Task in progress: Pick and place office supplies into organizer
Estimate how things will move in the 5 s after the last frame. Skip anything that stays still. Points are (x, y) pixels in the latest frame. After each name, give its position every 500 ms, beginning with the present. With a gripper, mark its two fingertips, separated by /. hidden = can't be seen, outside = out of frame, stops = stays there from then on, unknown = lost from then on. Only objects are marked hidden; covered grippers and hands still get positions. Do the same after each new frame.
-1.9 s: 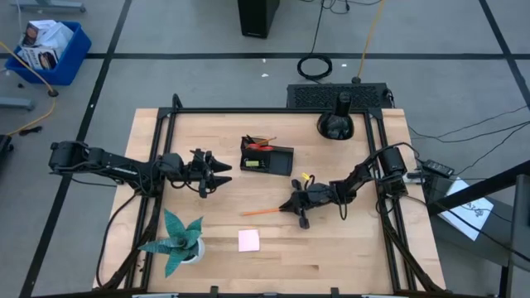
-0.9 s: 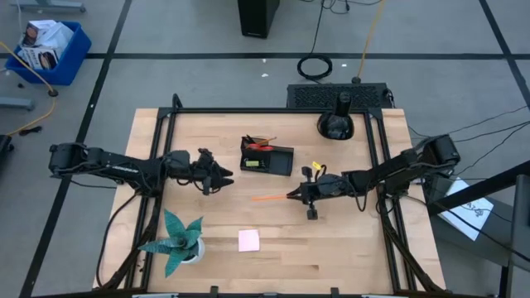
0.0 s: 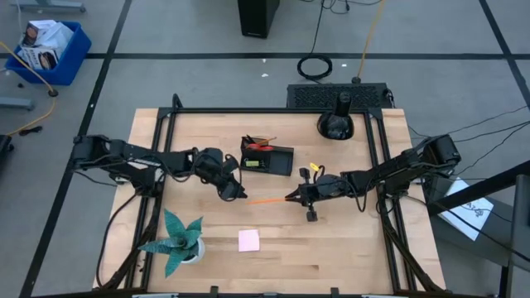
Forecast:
orange pencil: (270, 200) (270, 201) (269, 202) (269, 202) (269, 202) (271, 201) (275, 197) (281, 190) (284, 187) stops
robot's left gripper: (245, 191)/(247, 197) (252, 196)/(254, 202) (253, 201)/(254, 208) (253, 204)/(254, 209) (254, 206)/(254, 207) (255, 207)/(255, 207) (257, 205)/(257, 205) (266, 200)/(266, 200) (268, 196)/(268, 197) stops
robot's right gripper: (285, 199)/(285, 198) (285, 201)/(285, 200) (284, 200)/(284, 199) (284, 200)/(284, 199) (284, 201)/(284, 200) (284, 200)/(284, 195) (290, 196)/(289, 186) (315, 183)/(314, 174) (302, 189)/(301, 179) (299, 187)/(298, 180) (298, 184)/(298, 183)

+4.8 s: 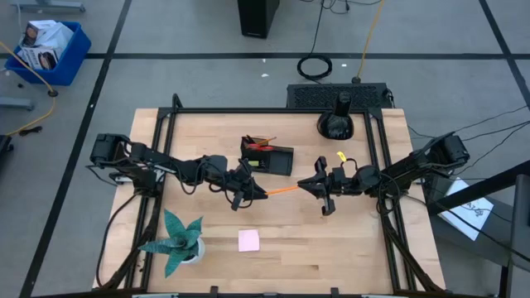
orange pencil: (285, 189) (283, 183) (282, 177) (281, 166) (280, 135) (275, 136) (271, 137) (267, 138) (266, 141) stops
robot's left gripper: (268, 195)/(268, 196) (270, 189)/(269, 193) (263, 173)/(262, 183) (232, 150)/(231, 160) (222, 151)/(221, 161) stops
robot's right gripper: (298, 184)/(298, 183) (298, 184)/(298, 183) (296, 178)/(296, 177) (295, 165)/(295, 164) (287, 136)/(287, 135) (280, 122)/(280, 121) (267, 127)/(267, 126) (266, 127)/(267, 126) (261, 136)/(262, 136) (258, 138)/(259, 135) (261, 135)/(264, 122)

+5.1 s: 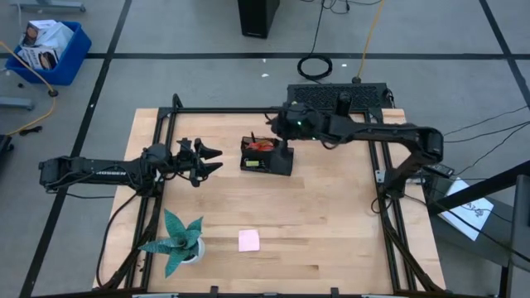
pink sticky note pad: (248, 240) (248, 240) (248, 240) (248, 240) (248, 240) (248, 240) (248, 240) (248, 239) (251, 237) (256, 224) (262, 213)
robot's right gripper: (263, 136)/(265, 123) (261, 197)/(261, 177) (255, 237)/(253, 214) (251, 246)/(249, 224) (249, 248)/(248, 225) (250, 251)/(248, 229) (250, 249)/(249, 228) (251, 247)/(249, 230) (251, 246)/(250, 228) (252, 236)/(251, 218) (259, 221)/(260, 203)

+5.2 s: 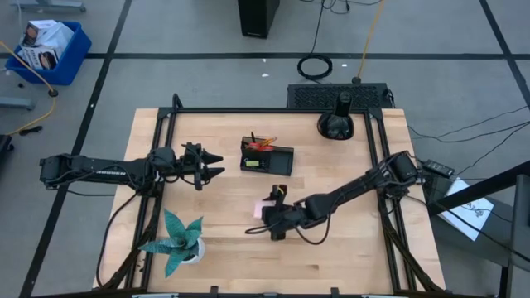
pink sticky note pad: (265, 210) (272, 199) (275, 180) (277, 168) (294, 145) stops
robot's left gripper: (224, 159)/(225, 169) (224, 159)/(225, 169) (224, 159)/(225, 169) (224, 159)/(225, 169) (224, 159)/(225, 169) (224, 157)/(225, 167) (224, 157)/(225, 168) (223, 154)/(225, 164) (223, 153)/(225, 163) (220, 145)/(222, 157) (218, 138)/(219, 150)
robot's right gripper: (261, 218)/(262, 201) (268, 204)/(269, 190) (271, 190)/(272, 177) (276, 177)/(278, 163) (280, 163)/(282, 150) (281, 161)/(285, 147) (296, 159)/(305, 145) (294, 152)/(303, 138) (285, 171)/(291, 154) (278, 179)/(284, 161) (285, 187)/(290, 166)

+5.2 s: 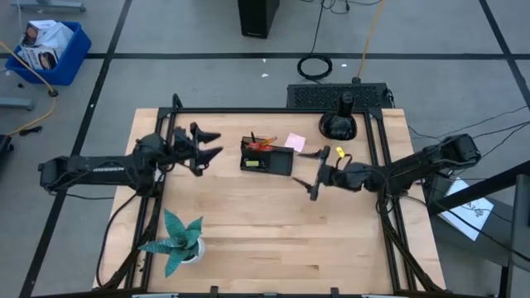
robot's left gripper: (222, 136)/(222, 149) (215, 103)/(219, 112) (210, 103)/(213, 109) (191, 120)/(190, 130) (188, 127)/(188, 136) (190, 129)/(192, 137) stops
robot's right gripper: (290, 176)/(297, 155) (303, 143)/(313, 128) (296, 144)/(303, 128) (293, 133)/(302, 117) (288, 123)/(301, 110) (278, 125)/(289, 114) (279, 109)/(293, 95) (270, 114)/(287, 111) (271, 120)/(288, 120) (274, 120)/(289, 123) (276, 123)/(289, 126)

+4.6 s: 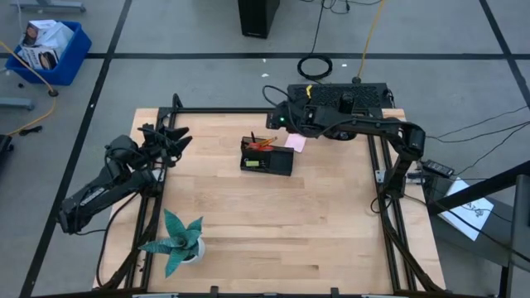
robot's right gripper: (274, 120)/(289, 122) (276, 124)/(288, 127) (278, 127)/(286, 130) (284, 127)/(291, 133) (287, 128)/(294, 135) (287, 131)/(294, 137) (287, 133)/(293, 139) (292, 134)/(294, 137) (294, 135)/(294, 135) (295, 137)/(295, 137) (294, 141)/(294, 141)

